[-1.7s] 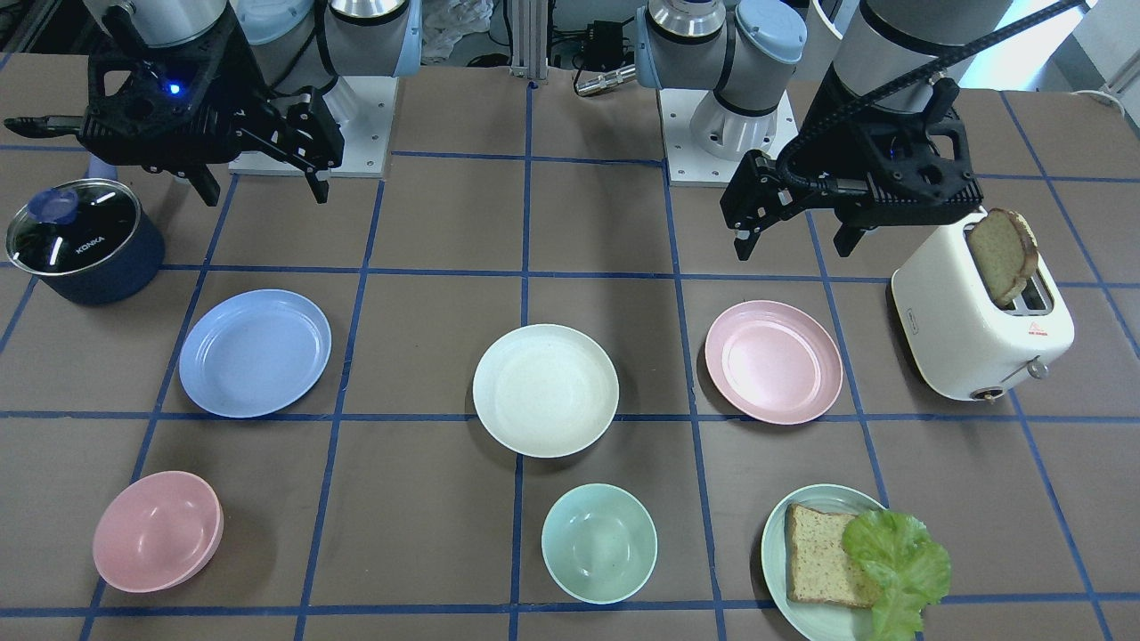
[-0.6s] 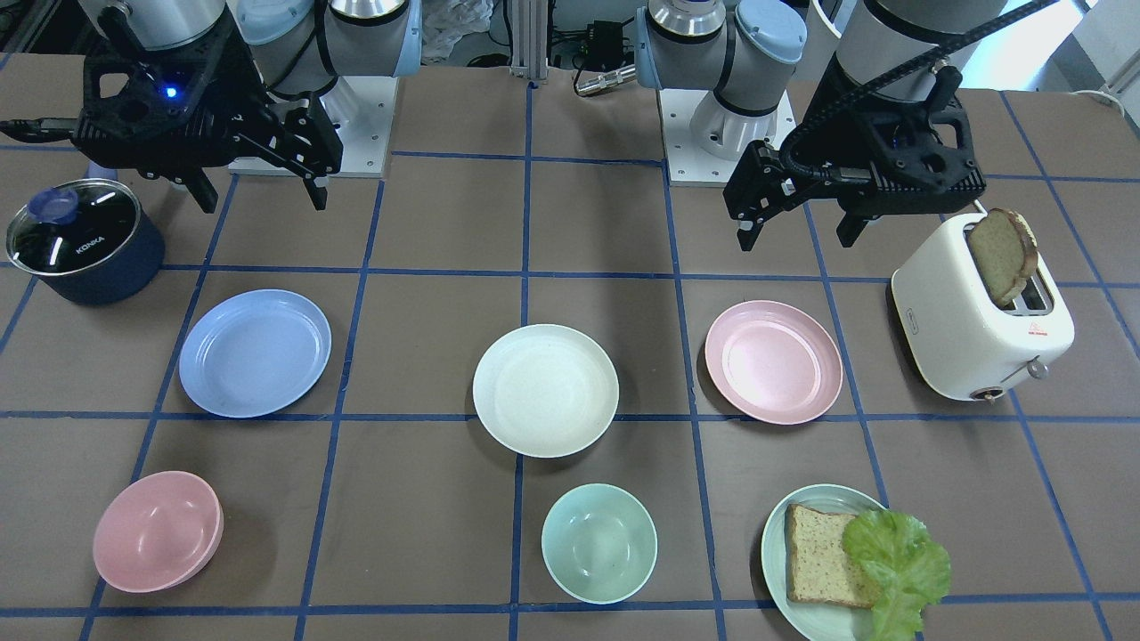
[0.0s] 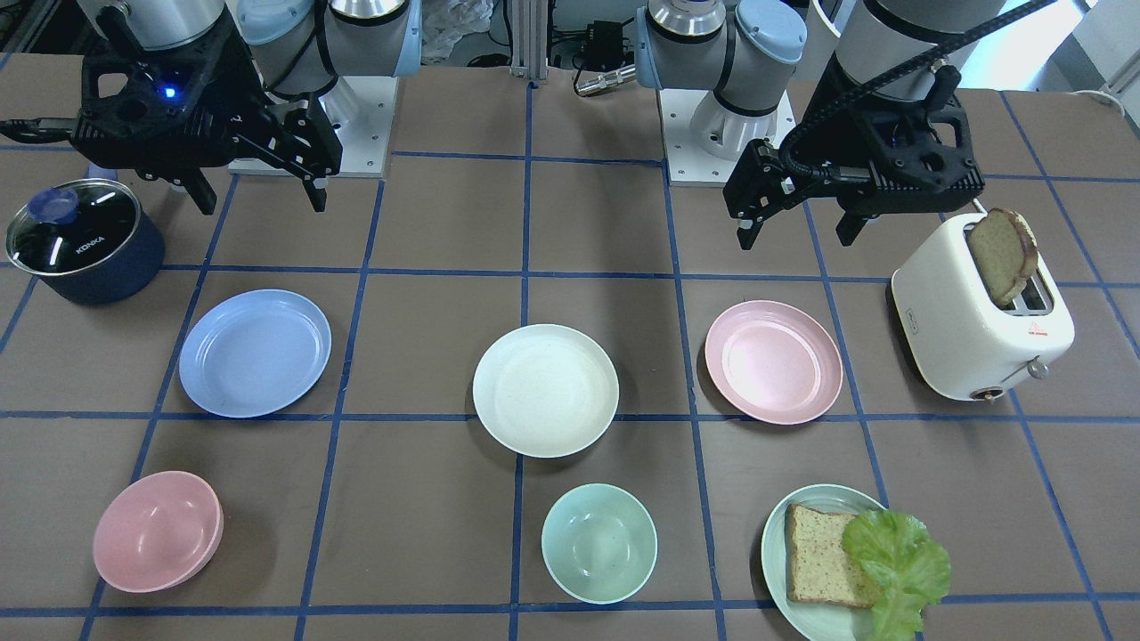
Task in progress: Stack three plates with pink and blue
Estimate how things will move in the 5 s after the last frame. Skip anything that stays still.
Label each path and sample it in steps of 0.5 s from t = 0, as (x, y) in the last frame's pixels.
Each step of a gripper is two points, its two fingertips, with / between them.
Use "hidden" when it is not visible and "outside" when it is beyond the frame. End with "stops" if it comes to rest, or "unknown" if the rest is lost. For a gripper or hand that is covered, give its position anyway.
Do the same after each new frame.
pink plate: (773, 361) (773, 361) (773, 361) (773, 361) (773, 361) (773, 361) (773, 361) (772, 360) (770, 356) (723, 358) (674, 359)
robot's left gripper: (839, 238)/(748, 242) (839, 231)/(748, 235) (838, 231)/(747, 235) (831, 241)/(741, 245) (799, 288)/(719, 296) (754, 338)/(690, 349) (731, 349)/(675, 360) (716, 355)/(684, 361) (706, 359)/(702, 360) (691, 356)/(688, 357) (619, 345)/(616, 345)
robot's right gripper: (316, 207)/(215, 210) (314, 209)/(214, 212) (314, 212)/(215, 215) (311, 218)/(214, 223) (306, 219)/(209, 224) (263, 226)/(167, 233) (197, 244)/(105, 251) (146, 275)/(61, 282) (150, 300)/(77, 306) (162, 312)/(99, 319) (168, 326)/(114, 332)

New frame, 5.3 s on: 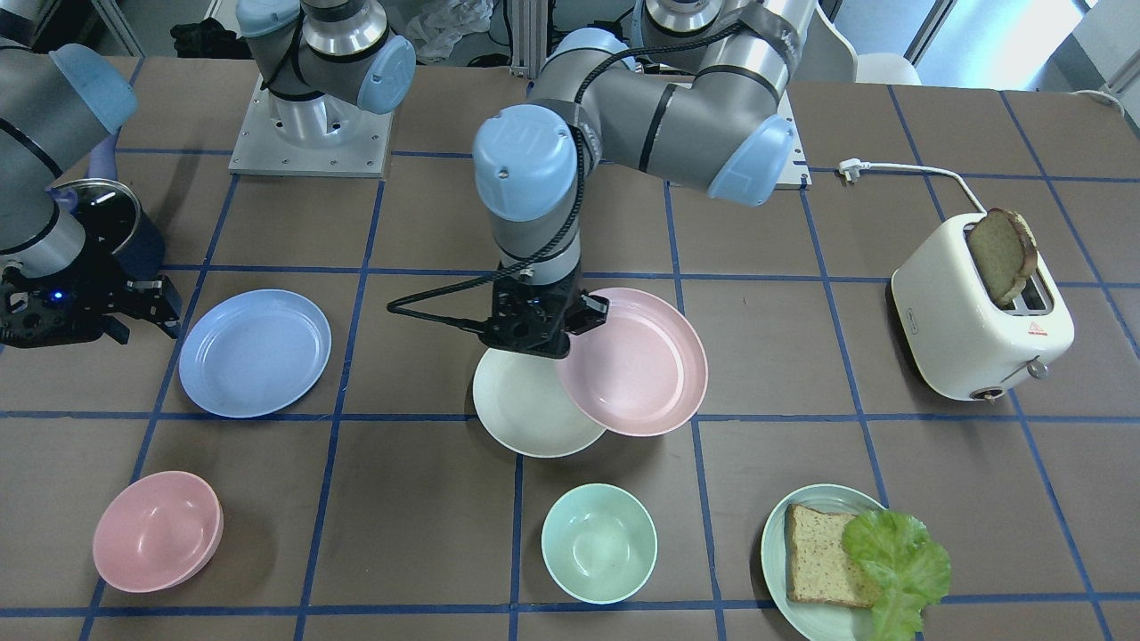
pink plate: (631, 361) (602, 369) (573, 377) (550, 383) stops
robot's left gripper: (563, 341)/(560, 341) (498, 353)/(495, 353) (489, 362)/(486, 362) (484, 367)/(479, 366) (499, 377)/(453, 371) (587, 355)/(507, 345) (724, 288)/(631, 277) (769, 250)/(683, 240) (818, 225)/(735, 220) (832, 223)/(747, 220) (830, 226)/(746, 226)
robot's right gripper: (175, 333)/(127, 339) (187, 349)/(148, 354) (182, 370)/(145, 372) (180, 383)/(143, 382) (191, 374)/(156, 374) (197, 370)/(162, 371) (203, 365)/(175, 368) (200, 365)/(186, 367) (192, 367)/(190, 368) (191, 361)/(189, 362) (193, 355)/(190, 355)

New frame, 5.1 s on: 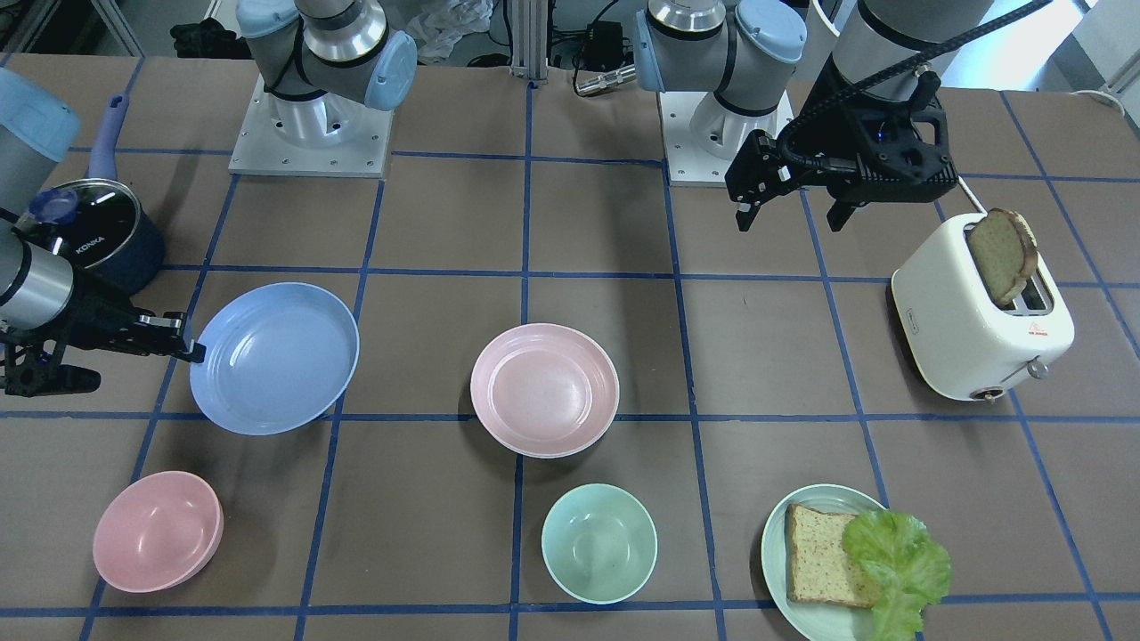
blue plate: (274, 358) (352, 372) (430, 385) (481, 391) (513, 394) (526, 394) (540, 394) stops
robot's right gripper: (203, 357)/(200, 357) (271, 367)/(268, 367) (353, 374)/(350, 374) (416, 375)/(413, 375) (459, 379)/(457, 379) (465, 379)/(462, 379) (469, 379)/(466, 379) (477, 377)/(474, 377) (474, 377)/(471, 377) (472, 378)/(465, 377) (494, 377)/(443, 373)

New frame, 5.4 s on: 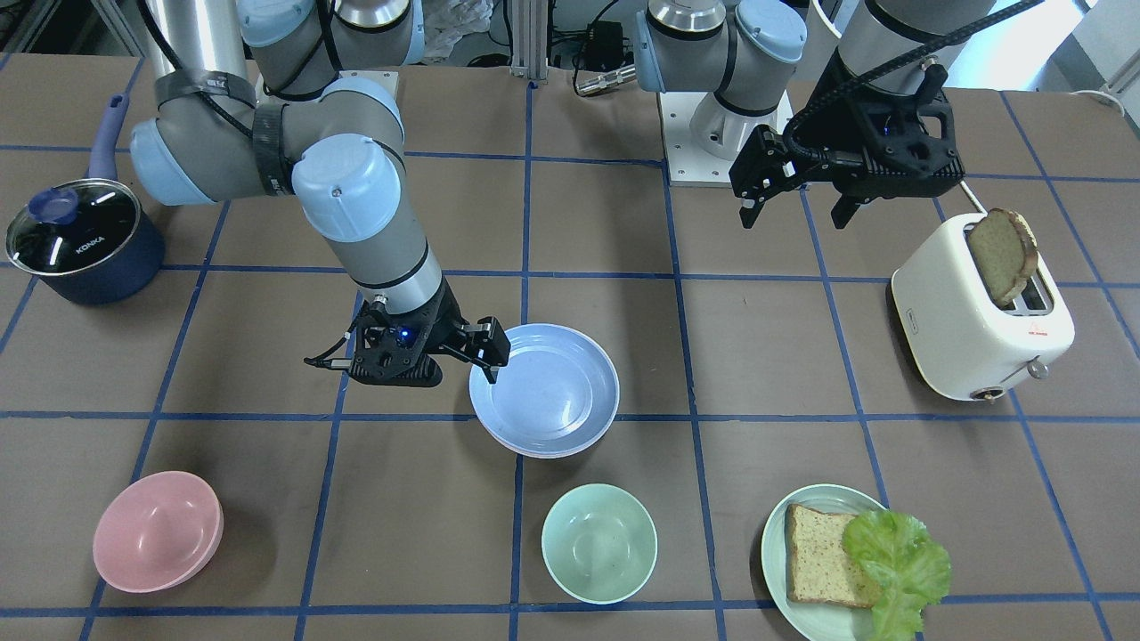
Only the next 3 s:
robot's right gripper: (490, 377)/(425, 375) (438, 364)/(364, 368) (386, 334)/(304, 339) (339, 272)/(249, 278) (335, 226)/(240, 232) (344, 204)/(250, 213) (345, 203)/(252, 212)

